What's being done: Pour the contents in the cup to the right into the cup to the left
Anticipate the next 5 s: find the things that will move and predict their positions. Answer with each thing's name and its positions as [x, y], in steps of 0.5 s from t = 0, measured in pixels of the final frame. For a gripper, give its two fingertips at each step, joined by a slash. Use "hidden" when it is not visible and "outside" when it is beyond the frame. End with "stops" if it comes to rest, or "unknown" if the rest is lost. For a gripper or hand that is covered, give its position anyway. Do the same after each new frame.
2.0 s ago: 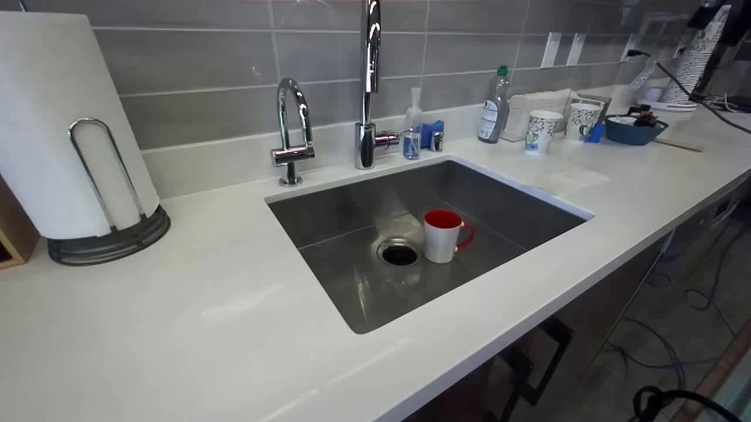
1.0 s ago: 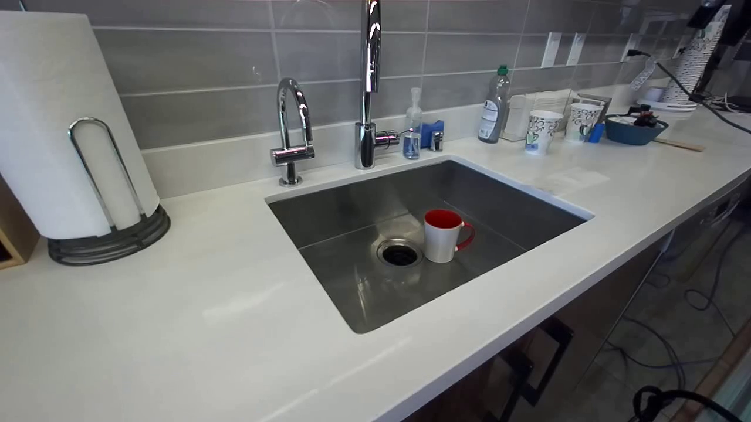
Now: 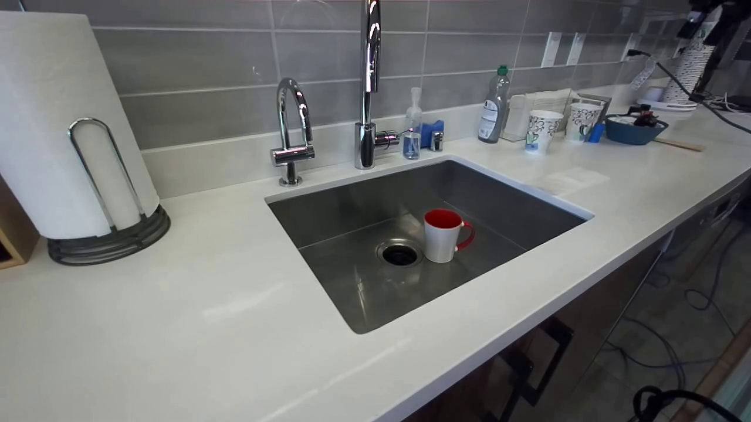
patterned white paper cup: [582, 122] [582, 122] [582, 122] [582, 122] [582, 122] [582, 122] [582, 122] [583, 122] [580, 118] [577, 112] [589, 98]
gripper: [708, 45]/[684, 38] [676, 51]/[651, 50] [649, 63]/[624, 61] [635, 68]/[611, 66] [630, 68]/[603, 67] [607, 96]/[581, 100] [598, 103]/[575, 107] [587, 112]/[577, 114] [579, 112]/[578, 112] [571, 102]/[570, 102] [577, 89]/[576, 89]

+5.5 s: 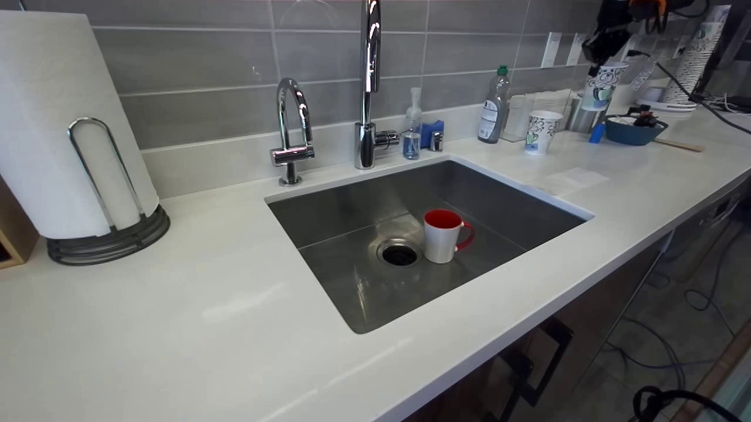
patterned white paper cup: [600, 86] [592, 84] [578, 76] [570, 79] [560, 84] [550, 85] [545, 81] [547, 79] [547, 75] [544, 72] [540, 69]
gripper: [593, 74]/[592, 75] [584, 71]/[583, 72] [573, 59]/[572, 59] [569, 62]/[568, 61] [561, 67]/[560, 66] [550, 70]/[549, 69] [547, 67]/[547, 65] [551, 65]/[551, 63] [553, 62]/[552, 61] [549, 59]/[549, 58] [546, 56]/[546, 55]

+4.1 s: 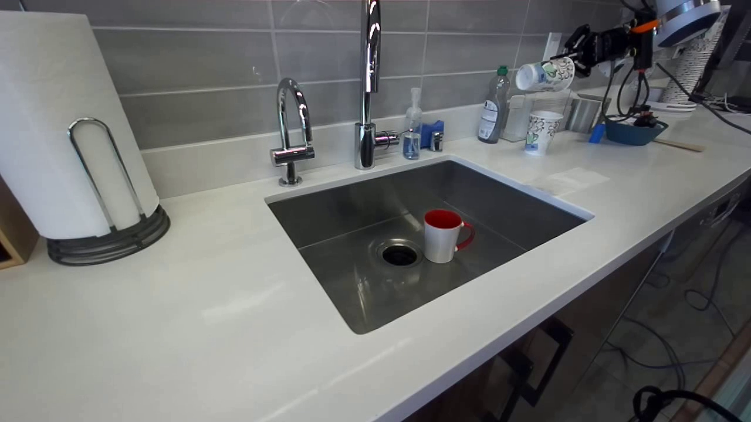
patterned white paper cup: [547, 75] [543, 72] [540, 69] [542, 67] [544, 65] [544, 64] [544, 64] [544, 58] [543, 51] [542, 61] [541, 71]
gripper: [552, 62]/[552, 60] [548, 59]/[548, 57] [547, 56]/[547, 55] [552, 53]/[552, 51] [551, 53]/[551, 52] [551, 53]/[551, 52] [551, 53]/[551, 52] [550, 47]/[550, 46] [551, 37]/[551, 35] [553, 41]/[553, 40] [548, 58]/[548, 57]

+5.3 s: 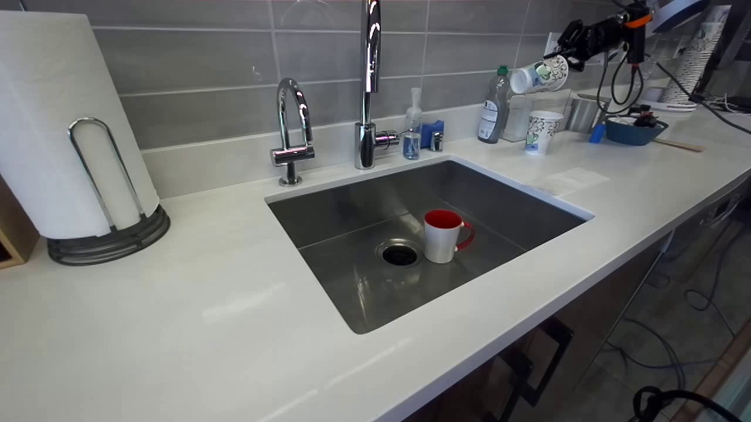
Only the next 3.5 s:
patterned white paper cup: [541, 76] [544, 81] [548, 86] [561, 80] [577, 81] [590, 97] [595, 120] [591, 128]
gripper: [546, 61]/[546, 59] [546, 65]/[546, 64] [548, 69]/[547, 69] [560, 67]/[559, 67] [572, 64]/[572, 64] [588, 82]/[587, 82] [591, 107]/[590, 108] [589, 112]/[580, 114]

